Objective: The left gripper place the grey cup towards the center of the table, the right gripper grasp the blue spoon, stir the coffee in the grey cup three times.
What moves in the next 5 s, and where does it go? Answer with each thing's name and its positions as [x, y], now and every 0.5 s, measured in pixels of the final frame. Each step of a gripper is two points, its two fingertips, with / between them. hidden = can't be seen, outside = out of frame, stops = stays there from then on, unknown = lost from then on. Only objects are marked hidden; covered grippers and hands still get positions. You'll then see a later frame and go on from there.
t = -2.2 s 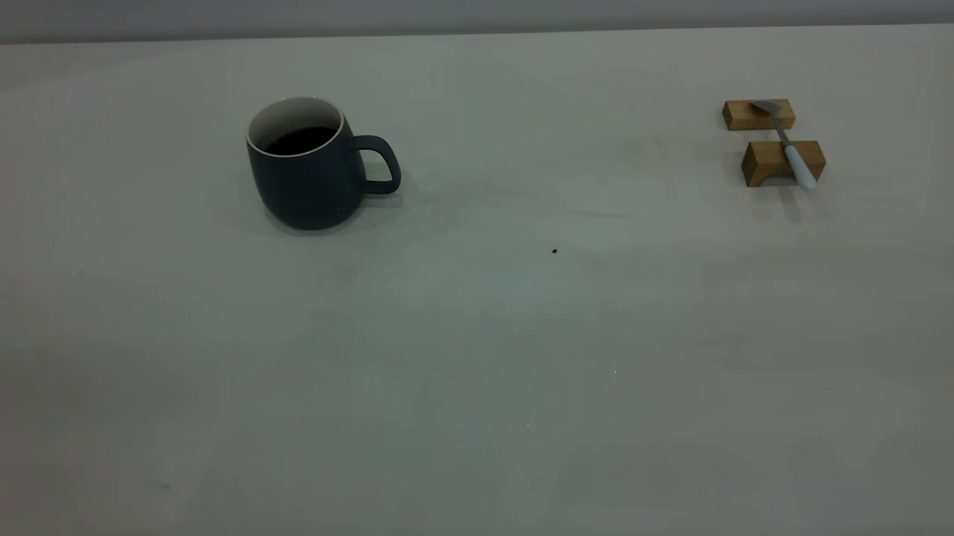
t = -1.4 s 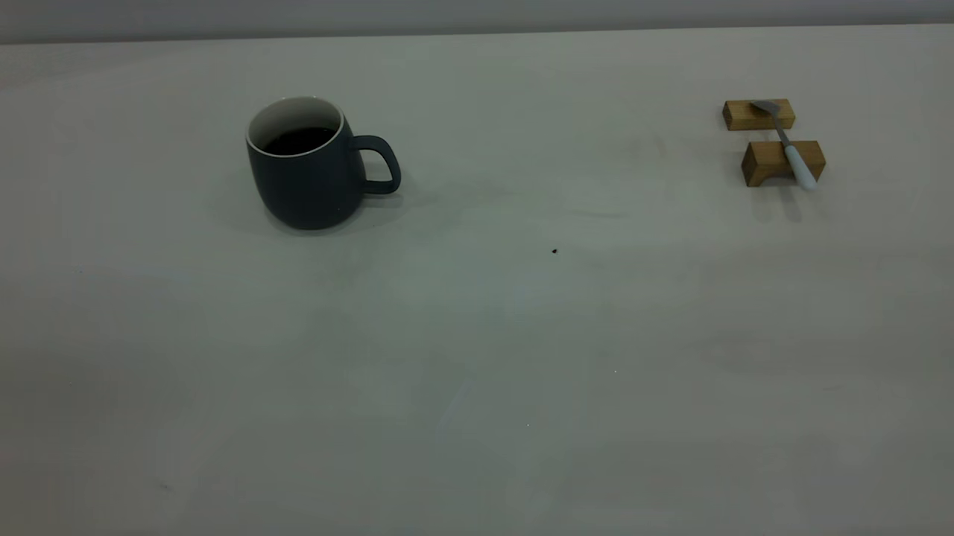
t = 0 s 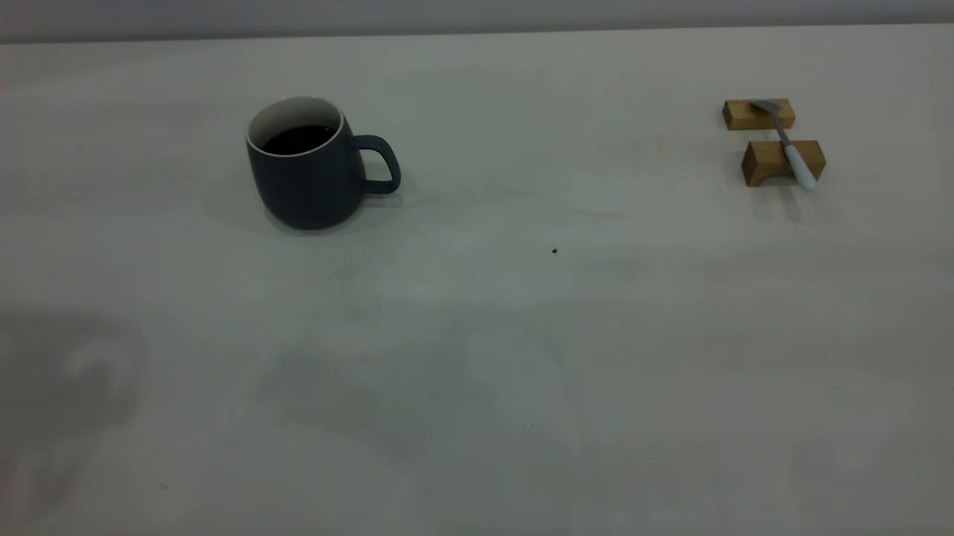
dark grey cup: [316, 162] [316, 162] [316, 162] [363, 157] [464, 156] [510, 156] [534, 156] stops
robot's left gripper: outside [22, 32]/[79, 57] [179, 87]/[189, 125] [288, 137]/[283, 179] [404, 128]/[402, 174] [471, 129]/[476, 177] outside/[356, 15] outside outside outside outside

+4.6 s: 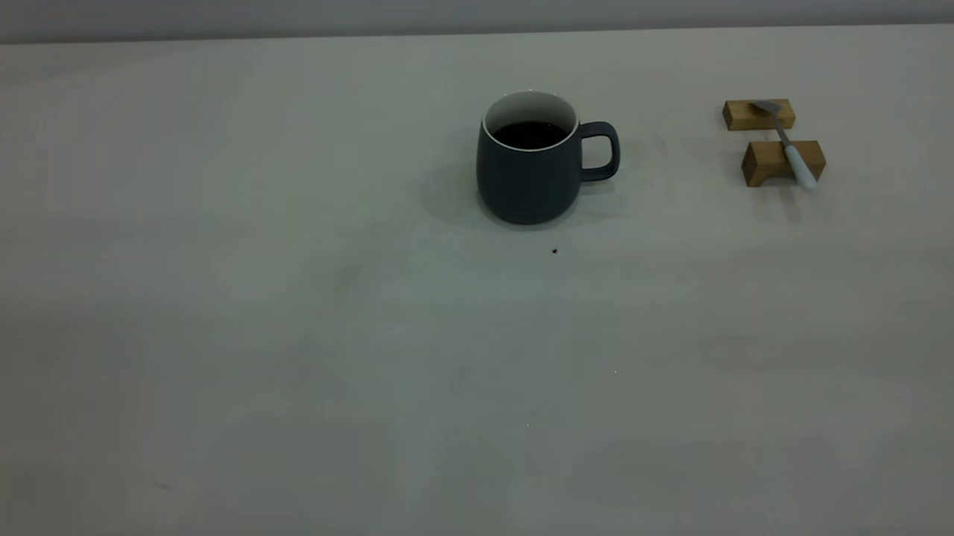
robot's right gripper: outside outside outside outside outside outside [885, 76]/outside [796, 117]/[859, 112] [773, 159]/[831, 153] [775, 177]/[831, 170] [769, 191]/[824, 184]

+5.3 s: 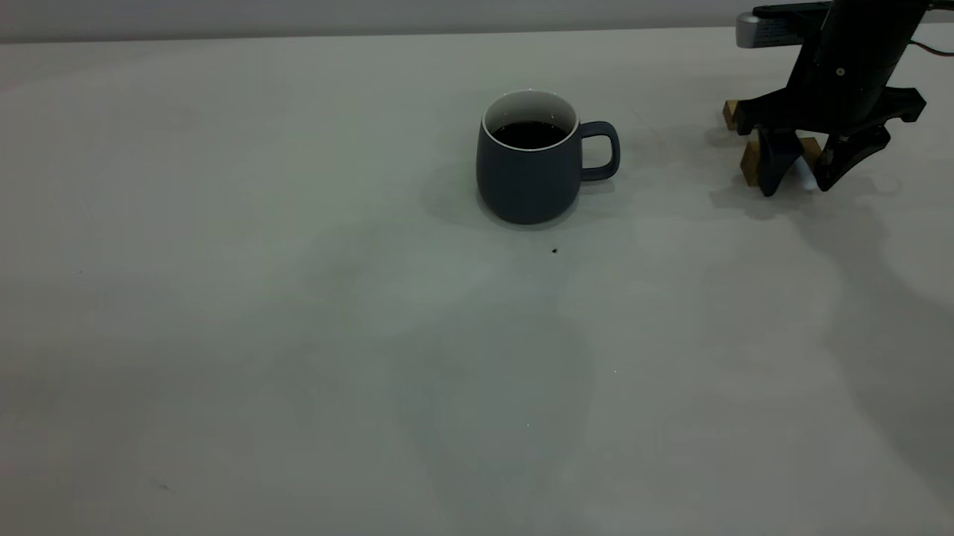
blue-handled spoon: [787, 144] [823, 146] [775, 58] hidden hidden [537, 37] [536, 94] [525, 110] [534, 87] [552, 78] [555, 85]
robot's right gripper: [768, 187]/[821, 180] [819, 191]/[830, 189] [765, 96]/[776, 97] outside/[545, 2] outside outside [503, 49]/[500, 54] [492, 64]/[489, 70] [499, 31]/[496, 37] [540, 28]/[538, 34] [483, 25]/[481, 32]

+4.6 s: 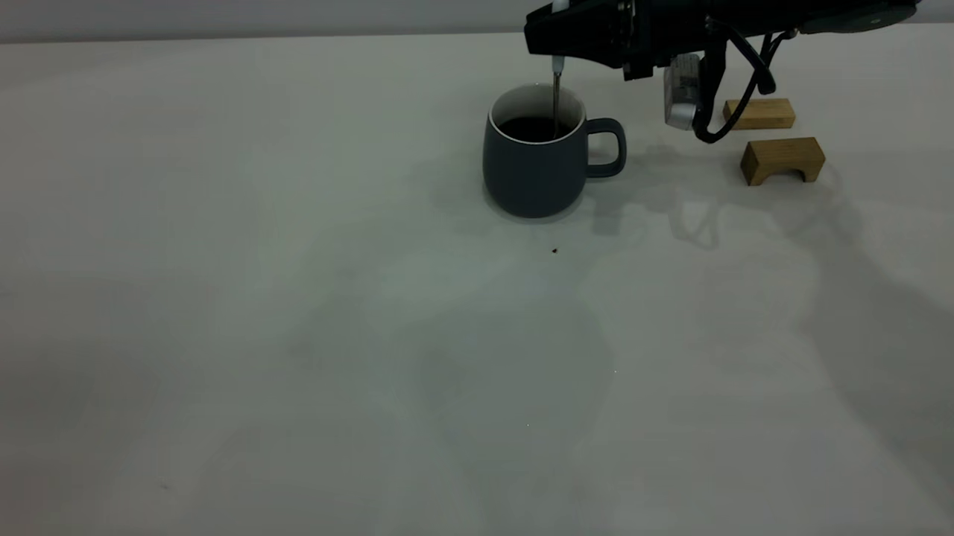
blue-handled spoon: [556, 77] [555, 86] [555, 95] [544, 104] [534, 95] [560, 108] [558, 125] [550, 132] [533, 135] [517, 137] [517, 137]
robot's right gripper: [535, 31]/[533, 38] [481, 31]/[479, 38] [530, 50]/[528, 58] [487, 57]/[485, 64] [514, 51]/[511, 57] [534, 68]/[533, 77] [534, 83]/[535, 93] [534, 73]/[540, 123] outside/[547, 60] outside outside

